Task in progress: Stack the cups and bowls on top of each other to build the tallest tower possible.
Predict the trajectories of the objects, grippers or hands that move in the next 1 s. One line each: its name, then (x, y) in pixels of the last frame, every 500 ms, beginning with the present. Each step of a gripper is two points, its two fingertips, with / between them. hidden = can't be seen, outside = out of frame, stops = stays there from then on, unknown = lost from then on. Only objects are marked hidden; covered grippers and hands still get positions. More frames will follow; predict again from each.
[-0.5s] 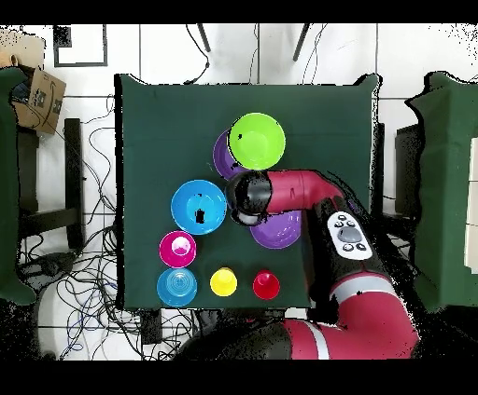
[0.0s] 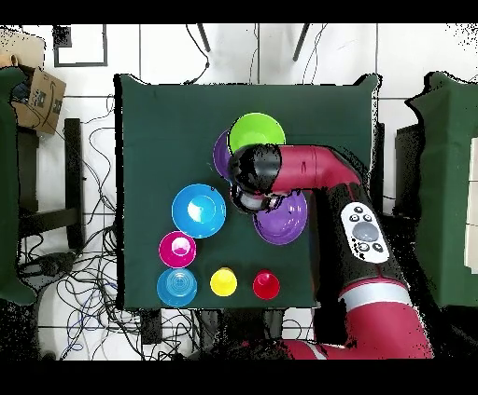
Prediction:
purple plate: (280, 217) (279, 197) (285, 173)
gripper: (256, 199)/(256, 199) (255, 180)/(255, 180) (258, 157)/(258, 157)

